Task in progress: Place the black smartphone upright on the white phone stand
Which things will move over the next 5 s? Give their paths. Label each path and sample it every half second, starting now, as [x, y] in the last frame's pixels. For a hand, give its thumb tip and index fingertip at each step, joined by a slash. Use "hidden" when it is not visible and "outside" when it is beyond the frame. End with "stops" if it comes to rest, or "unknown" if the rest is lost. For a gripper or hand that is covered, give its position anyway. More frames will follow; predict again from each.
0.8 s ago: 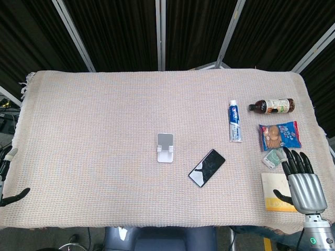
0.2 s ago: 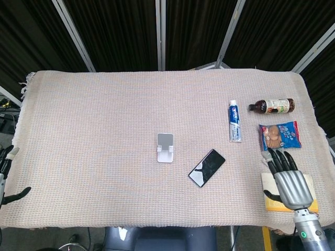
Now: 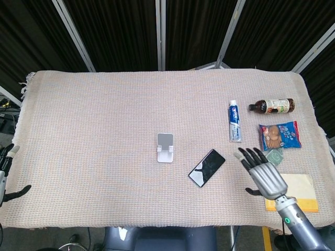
black smartphone: [207, 168] [207, 168] [207, 168] [208, 166] [205, 154] [191, 133] [169, 135] [166, 136] stops
left robot hand: [30, 186]/[19, 146] [30, 183]/[18, 145] [30, 181]/[18, 144] [31, 181]/[20, 144] [30, 181]/[17, 144] [26, 181]/[12, 143] stops
right robot hand: [246, 189]/[235, 153] [226, 184]/[208, 159] [214, 180]/[193, 163] [215, 176]/[194, 163] [211, 163]/[190, 156] [199, 137]/[176, 141] [179, 136]/[157, 134] [176, 136]/[155, 133] [176, 137]/[152, 135] [177, 137]/[149, 135] [193, 137]/[161, 133]

